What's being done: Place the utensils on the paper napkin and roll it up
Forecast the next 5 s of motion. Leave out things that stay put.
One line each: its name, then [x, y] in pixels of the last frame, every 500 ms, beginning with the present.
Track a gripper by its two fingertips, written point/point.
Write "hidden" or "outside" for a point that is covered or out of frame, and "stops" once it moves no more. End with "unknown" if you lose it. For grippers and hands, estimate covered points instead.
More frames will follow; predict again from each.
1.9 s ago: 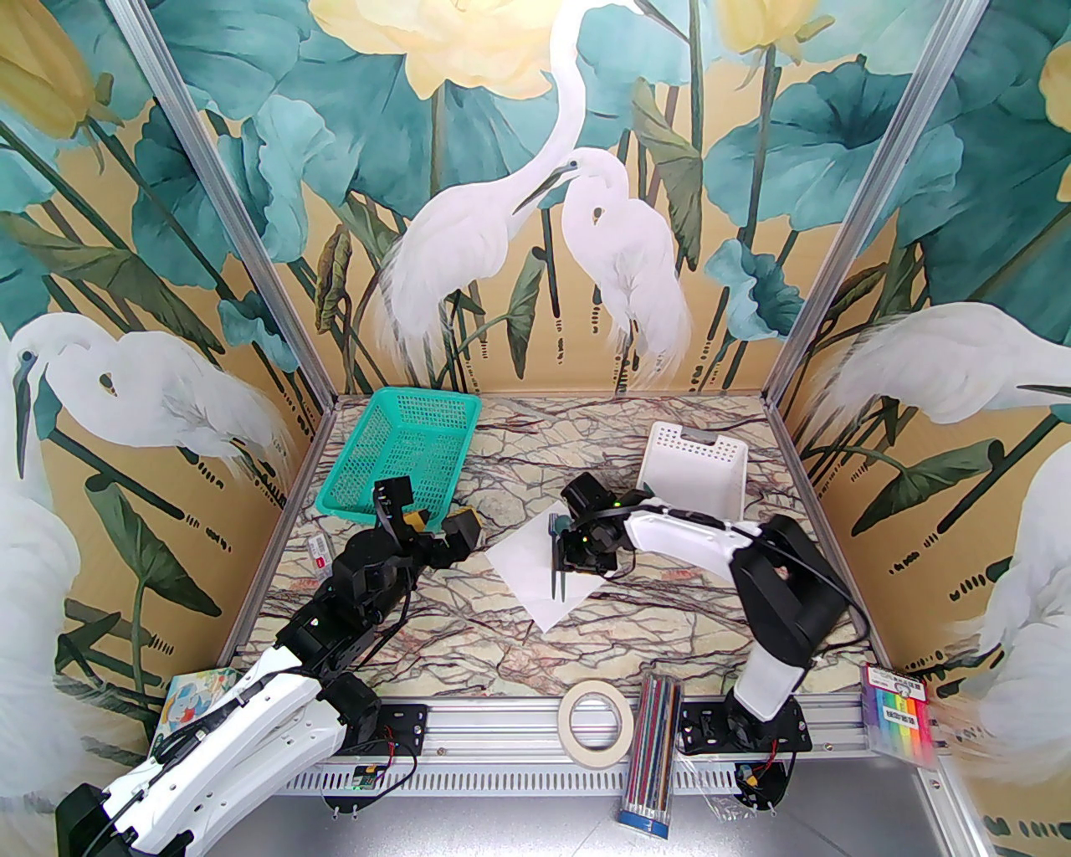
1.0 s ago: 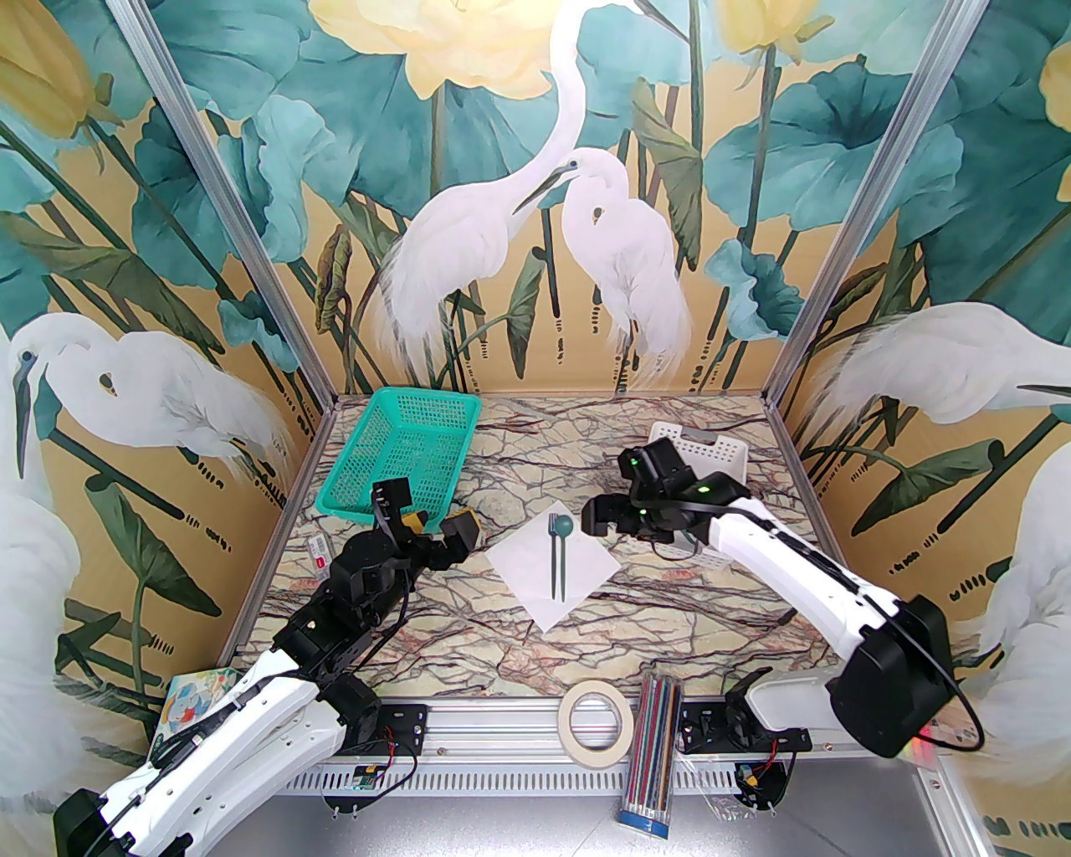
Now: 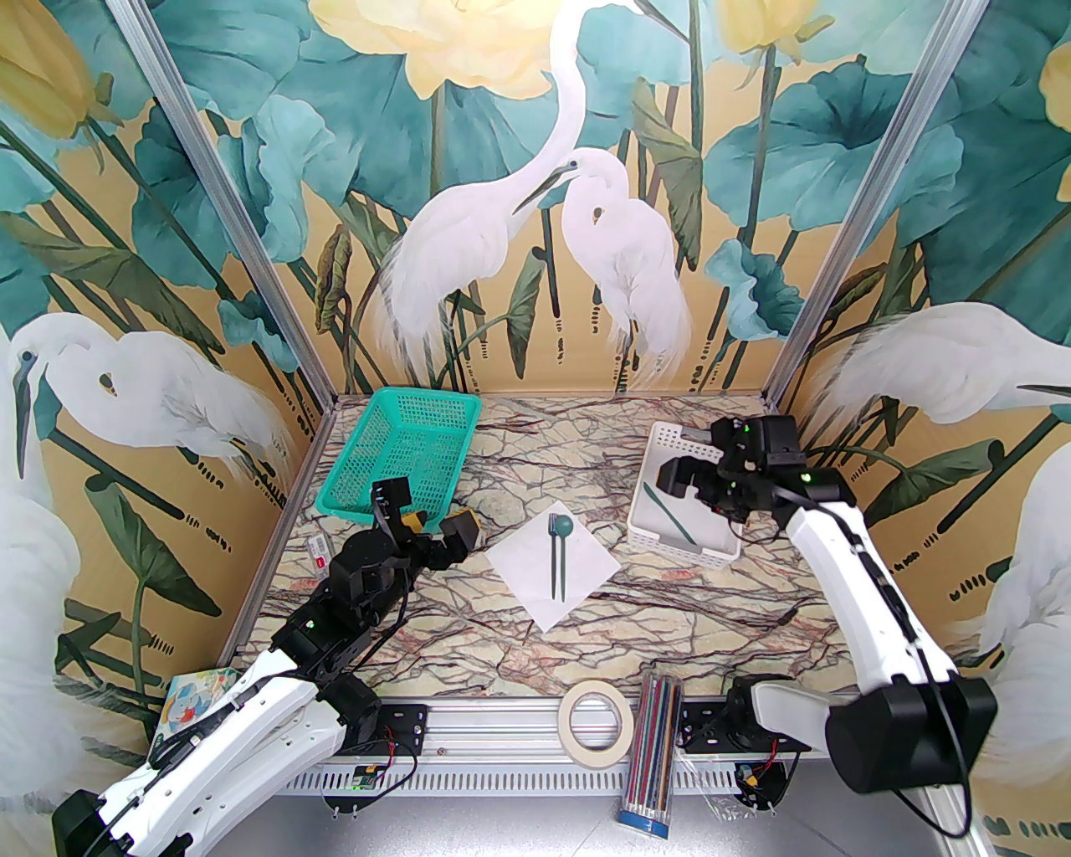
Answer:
dark teal plastic knife: [668, 512] [668, 512] [668, 512] [668, 512] [668, 512] [669, 512] [684, 505] [688, 504] [683, 485] [643, 497] [589, 523]
right gripper: [663, 492]/[706, 507] [671, 490]/[711, 507] [671, 500]/[710, 514] [669, 509]/[704, 520] [666, 517]/[698, 526] [673, 524]/[696, 529] [684, 527]/[691, 527] [686, 519]/[693, 519] [681, 499]/[688, 501] [643, 512]/[649, 514] [588, 540]/[595, 542]

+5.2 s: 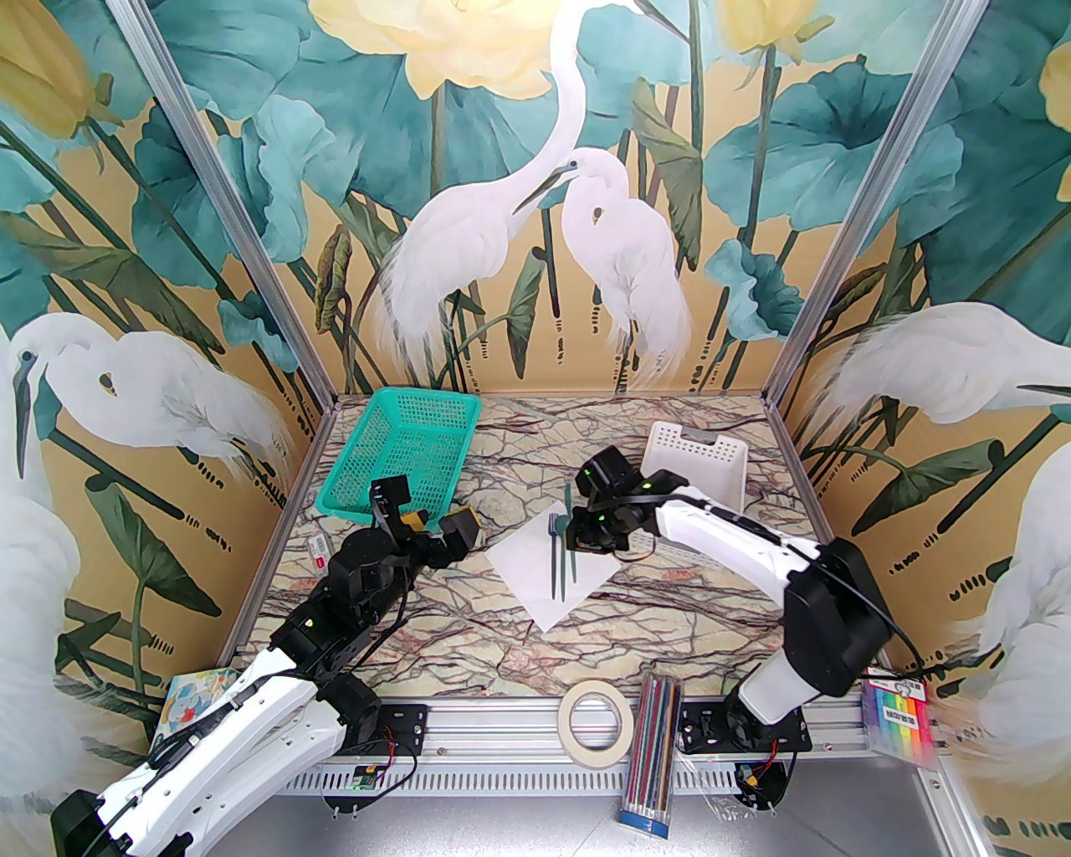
dark teal plastic knife: [571, 531] [560, 542] [550, 552] [544, 559] stops
left gripper: [425, 511]/[465, 507] [424, 512]/[465, 508] [424, 513]/[464, 510] [423, 514]/[464, 512] [429, 515]/[470, 520] [456, 519]/[497, 546] [484, 543]/[517, 590] [509, 562]/[533, 625] [518, 563]/[538, 626] [528, 564]/[543, 627] [535, 562]/[547, 626]
right gripper: [569, 547]/[576, 549] [557, 556]/[567, 557] [546, 564]/[559, 566] [538, 562]/[562, 565] [548, 544]/[590, 548] [596, 520]/[642, 530] [632, 502]/[671, 527] [661, 488]/[694, 525] [659, 494]/[694, 529] [657, 501]/[693, 532] [655, 508]/[692, 538]

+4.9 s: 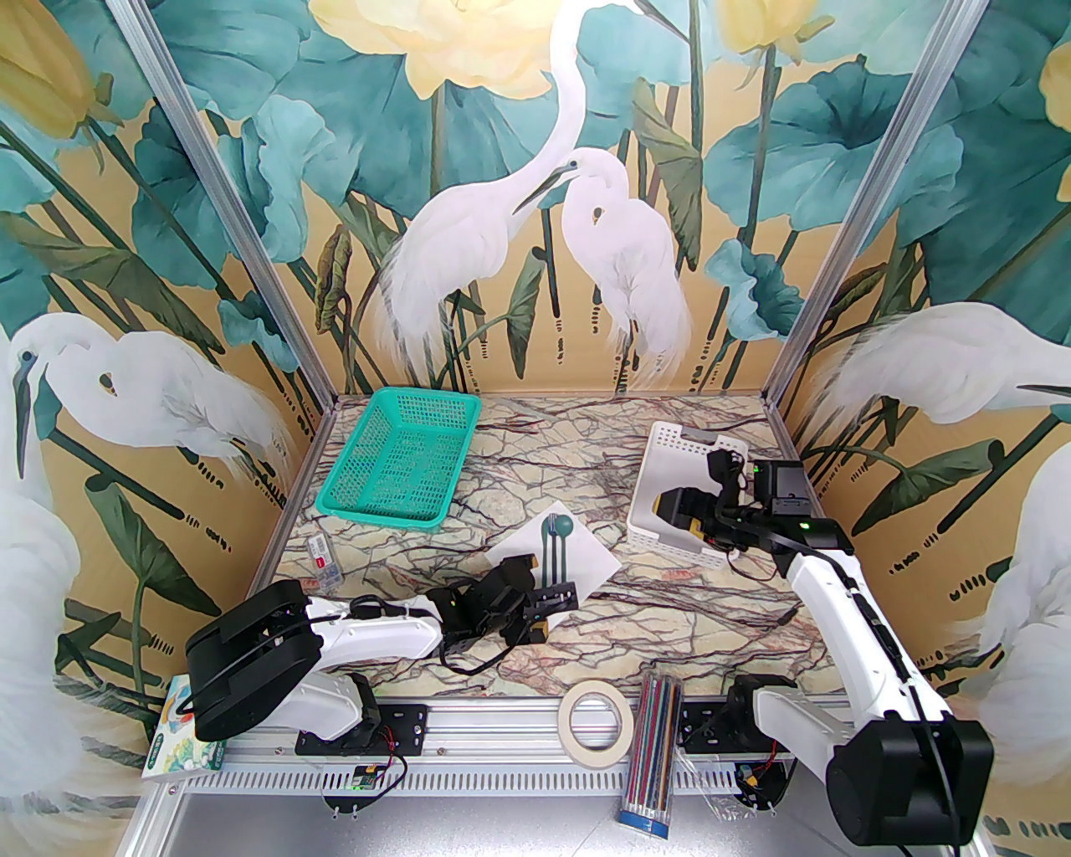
left gripper: [535, 564]/[547, 628] [536, 561]/[547, 628] [540, 569]/[548, 637] [545, 571]/[551, 638] [547, 572]/[551, 639] [547, 570]/[551, 637] [547, 568]/[552, 635] [545, 556]/[552, 623] [542, 541]/[553, 609] [542, 534]/[554, 601] [542, 530]/[554, 597]
right gripper: [656, 505]/[693, 536] [654, 514]/[689, 544] [652, 518]/[687, 547] [651, 519]/[686, 547] [650, 520]/[685, 548] [648, 521]/[683, 550] [647, 523]/[680, 552] [638, 540]/[667, 565] [618, 566]/[640, 585] [590, 584]/[607, 598] [574, 587]/[585, 599]

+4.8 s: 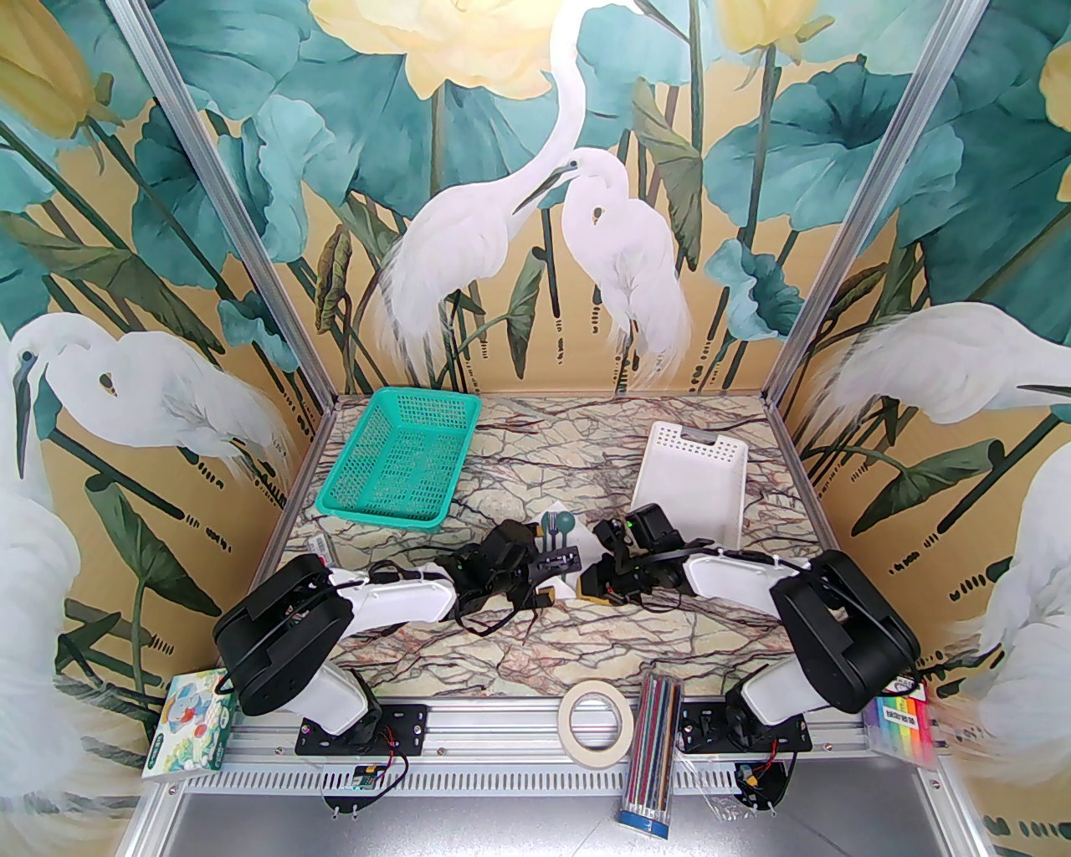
left gripper: [542, 531]/[554, 598] [542, 529]/[555, 596] [542, 528]/[557, 594] [524, 517]/[558, 573] [501, 520]/[546, 564] [508, 547]/[539, 591] [520, 567]/[538, 591] [526, 573]/[537, 589] stops

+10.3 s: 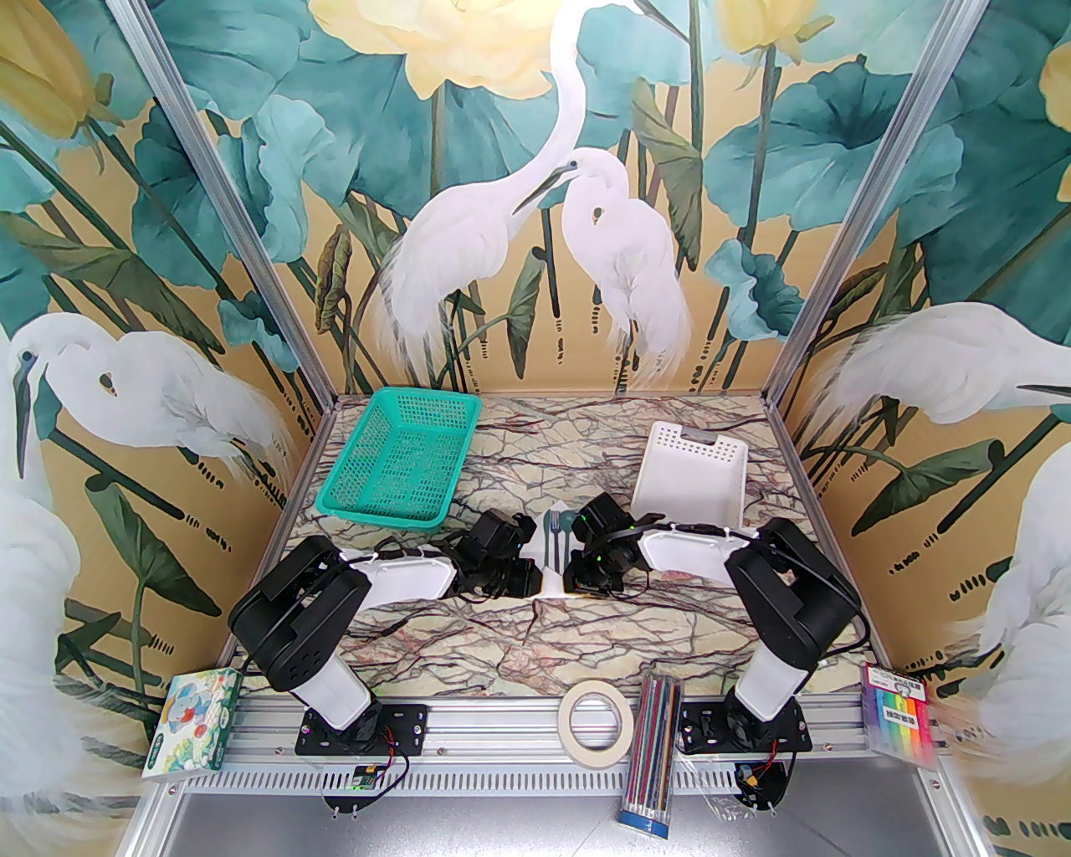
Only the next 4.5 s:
right gripper: [564, 587]/[572, 593] [575, 579]/[590, 584] [587, 570]/[608, 576] [594, 562]/[623, 569] [587, 561]/[616, 567] [574, 562]/[602, 569] [582, 564]/[614, 569] [586, 569]/[627, 574] [567, 566]/[609, 571] [573, 552]/[609, 565]

